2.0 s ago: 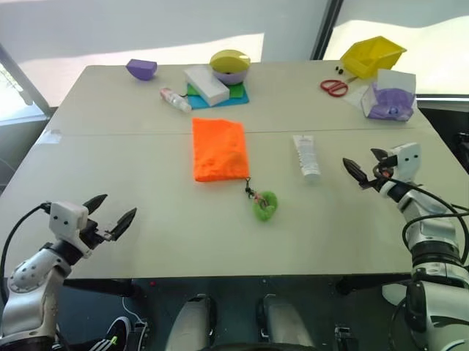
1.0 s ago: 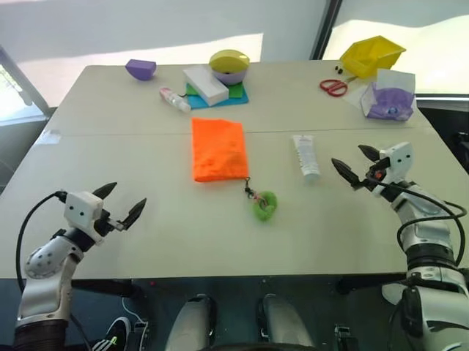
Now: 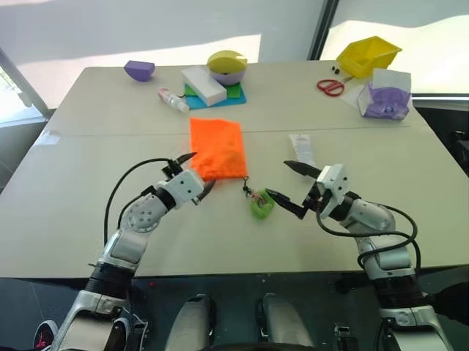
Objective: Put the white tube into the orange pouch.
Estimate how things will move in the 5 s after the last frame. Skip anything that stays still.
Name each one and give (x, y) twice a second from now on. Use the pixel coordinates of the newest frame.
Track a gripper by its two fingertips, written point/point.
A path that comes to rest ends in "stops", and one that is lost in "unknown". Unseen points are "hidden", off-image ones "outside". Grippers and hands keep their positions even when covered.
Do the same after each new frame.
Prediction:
orange drawstring pouch: (219, 150) (219, 150) (219, 148) (217, 146) (218, 146) (218, 146) (217, 146) (215, 158) (216, 166) (218, 169) (218, 169)
left gripper: (197, 152)/(216, 179) (193, 152)/(211, 178) (193, 154)/(206, 175) (198, 161)/(199, 166) (202, 162)/(203, 167) (203, 162)/(204, 167) (203, 165)/(204, 169) (202, 183)/(203, 188) (204, 186)/(205, 190) (205, 183)/(205, 189) (209, 185)/(209, 190)
right gripper: (283, 162)/(265, 189) (280, 161)/(262, 188) (280, 162)/(262, 189) (262, 159)/(243, 186) (235, 146)/(219, 175) (244, 138)/(232, 172) (241, 159)/(240, 165) (237, 172)/(238, 177) (239, 172)/(237, 184) (245, 171)/(238, 192) (308, 142)/(289, 152)

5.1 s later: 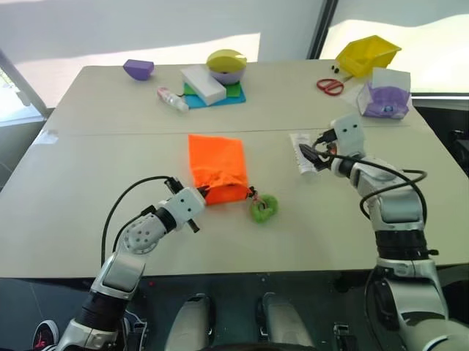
white tube: (303, 156) (303, 156) (304, 155) (287, 166) (256, 199) (247, 208) (239, 199) (228, 193) (224, 185) hidden hidden
green fuzzy drawstring charm: (264, 208) (264, 208) (264, 208) (265, 207) (267, 206) (267, 203) (267, 199) (268, 198) (270, 196) hidden hidden
right gripper: (321, 136)/(299, 144) (307, 143)/(294, 160) (303, 149)/(295, 169) (294, 167)/(288, 185) (275, 203)/(267, 222) (265, 211)/(256, 228) (255, 204)/(244, 217) (240, 201)/(230, 213) (231, 193)/(225, 201) (225, 187)/(219, 195) (224, 186)/(218, 192)

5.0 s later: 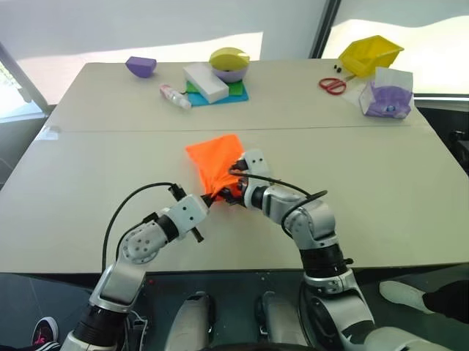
green fuzzy drawstring charm: hidden (269, 195) (273, 194) (278, 194) (282, 192) (283, 190) (282, 187) (282, 181) (282, 177) (281, 178) (279, 181)
left gripper: (213, 193)/(215, 198) (214, 196)/(216, 200) (210, 197)/(212, 202) (205, 198)/(208, 204) (201, 196)/(208, 208) (208, 165)/(224, 194) (232, 155)/(248, 186) (255, 167)/(267, 190) (260, 173)/(267, 188) stops
right gripper: (224, 186)/(218, 192) (238, 194)/(220, 215) (255, 187)/(242, 206) (267, 185)/(257, 199) (278, 181)/(269, 192) (279, 178)/(270, 189) (279, 175)/(269, 186) (279, 171)/(269, 179) (277, 168)/(268, 175) (277, 169)/(267, 175) (276, 169)/(266, 177)

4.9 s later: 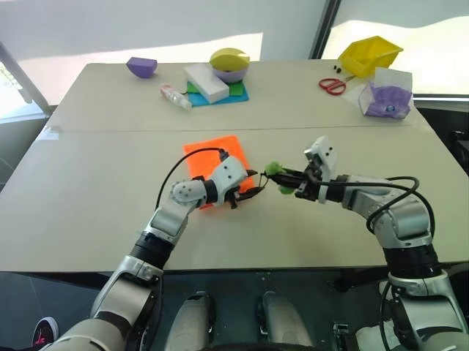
green fuzzy drawstring charm: (281, 178) (275, 193) (272, 195) (272, 196) (273, 195) (282, 194) (288, 175) (287, 168) (285, 166) (284, 164) (288, 160)
left gripper: (258, 173)/(265, 188) (257, 173)/(263, 188) (252, 176)/(259, 191) (244, 181)/(250, 196) (245, 181)/(251, 195) (245, 180)/(252, 195) (252, 173)/(259, 189) (260, 162)/(269, 174) (262, 175)/(268, 189) (264, 179)/(269, 191) (253, 184)/(255, 190)
right gripper: (276, 169)/(267, 175) (274, 167)/(262, 185) (273, 182)/(262, 201) (269, 192)/(259, 213) (269, 188)/(258, 211) (282, 189)/(274, 199) (287, 170)/(281, 175) (286, 163)/(278, 169) (284, 161)/(277, 167) (283, 160)/(276, 165) (287, 154)/(280, 159)

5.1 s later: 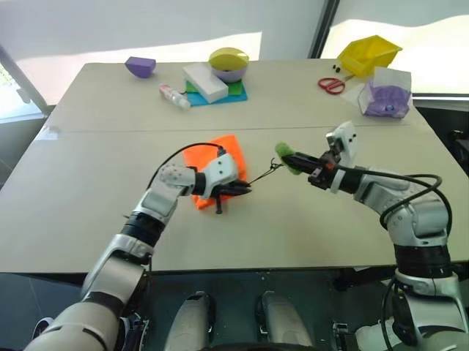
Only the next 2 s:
green fuzzy drawstring charm: (289, 159) (308, 140) (305, 143) (299, 158) (295, 169)
left gripper: (251, 185)/(252, 190) (223, 199)/(224, 205) (224, 195)/(225, 202) (215, 167)/(224, 183) (188, 131)/(207, 156)
right gripper: (288, 153)/(281, 158) (311, 132)/(305, 136) (307, 136)/(301, 140) (304, 143)/(293, 154) (307, 141)/(289, 161)

